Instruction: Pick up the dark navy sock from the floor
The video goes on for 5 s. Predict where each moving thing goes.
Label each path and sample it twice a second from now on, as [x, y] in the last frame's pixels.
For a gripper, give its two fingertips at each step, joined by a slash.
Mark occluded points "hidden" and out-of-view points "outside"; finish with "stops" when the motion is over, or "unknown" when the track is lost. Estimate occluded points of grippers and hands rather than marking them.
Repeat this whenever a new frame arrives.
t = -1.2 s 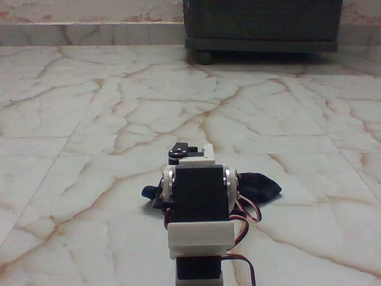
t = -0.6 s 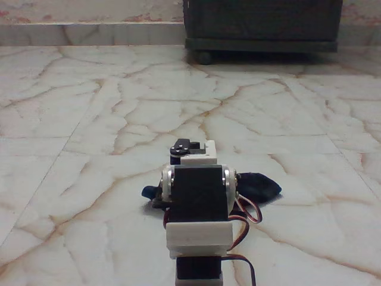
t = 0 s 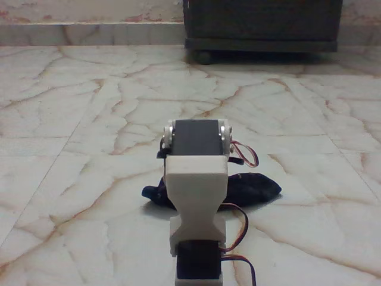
dark navy sock: [213, 191] [213, 191] [213, 191] [213, 191] [214, 194] [213, 195] [211, 188] [213, 174] [220, 158] [223, 157] [226, 155]
gripper: [206, 165]/[206, 165] [212, 162]/[211, 160] [212, 193]/[212, 187] [214, 223]/[215, 218] [213, 224]/[213, 224] [211, 211]/[211, 211] [208, 183]/[208, 183] [206, 166]/[206, 166] [205, 151]/[205, 151] [208, 146]/[208, 146] [211, 147]/[211, 147]

